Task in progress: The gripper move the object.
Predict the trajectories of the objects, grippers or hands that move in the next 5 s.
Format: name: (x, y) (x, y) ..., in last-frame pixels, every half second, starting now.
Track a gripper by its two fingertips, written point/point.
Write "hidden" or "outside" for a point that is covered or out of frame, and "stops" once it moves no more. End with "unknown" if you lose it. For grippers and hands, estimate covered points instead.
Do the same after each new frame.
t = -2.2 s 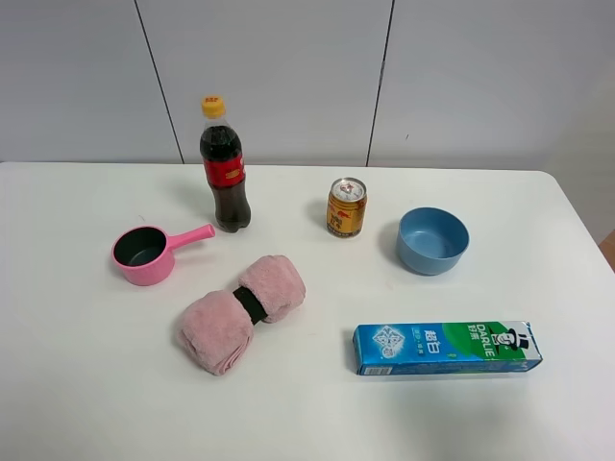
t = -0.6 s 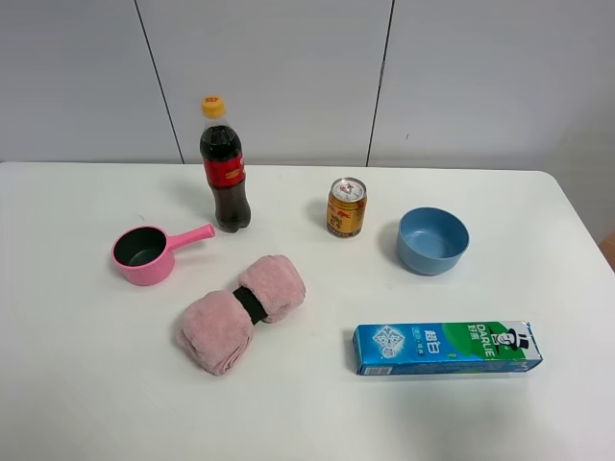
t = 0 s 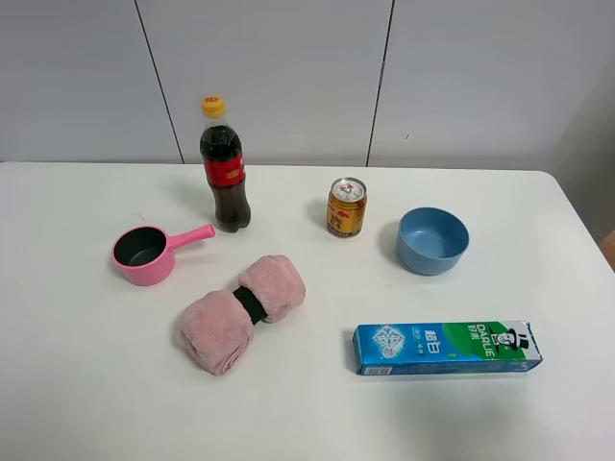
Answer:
black robot gripper: outside outside outside (265, 130)/(248, 94) (326, 165)/(321, 139) (353, 184)/(353, 163) (368, 182)/(369, 163) (372, 191)/(372, 173) (369, 198)/(365, 180) (365, 205)/(358, 188) (363, 214)/(349, 196)

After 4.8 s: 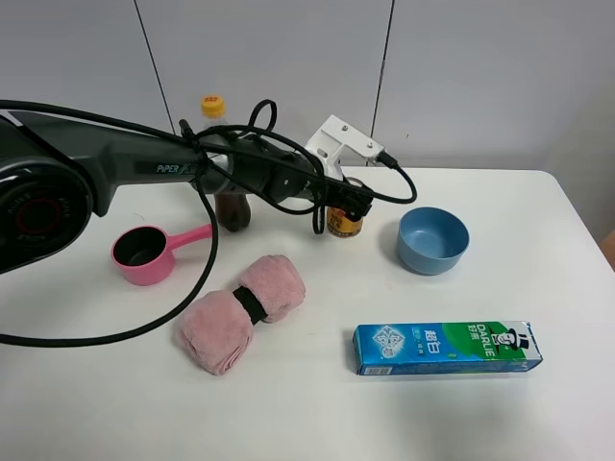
gold drink can: (347, 207) (347, 207) (347, 207) (347, 207) (347, 207) (347, 207) (341, 193) (378, 167) (326, 186) (206, 231) (102, 272)
black robot gripper: (363, 209)/(354, 192) (364, 216)/(346, 198) (366, 219)/(343, 200) (367, 221)/(340, 202) (367, 222)/(338, 203) (365, 218)/(336, 203) (361, 201)/(329, 187) (405, 177)/(363, 158) (353, 200)/(311, 175) (230, 247)/(195, 220) (125, 289)/(93, 260)

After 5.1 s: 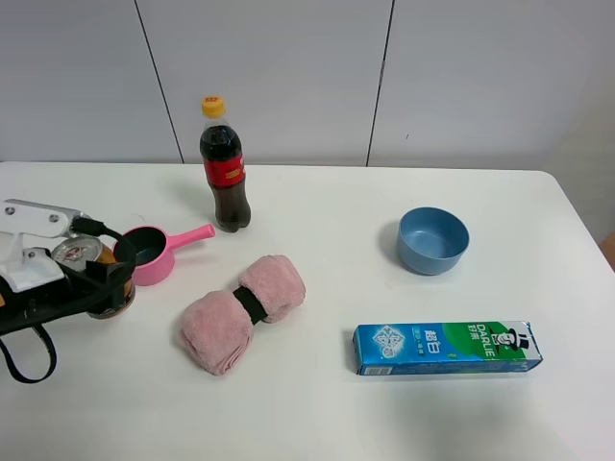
gold drink can: (94, 277) (92, 297) (109, 304) (115, 308) stops
black robot gripper: (117, 292)/(85, 264) (111, 319)/(84, 285) (125, 326)/(98, 292) (132, 328)/(103, 295) (135, 335)/(99, 293) (133, 345)/(91, 297) (130, 316)/(97, 280) (131, 316)/(100, 281) (138, 267)/(114, 237) (156, 192)/(145, 169) (19, 101)/(11, 75)

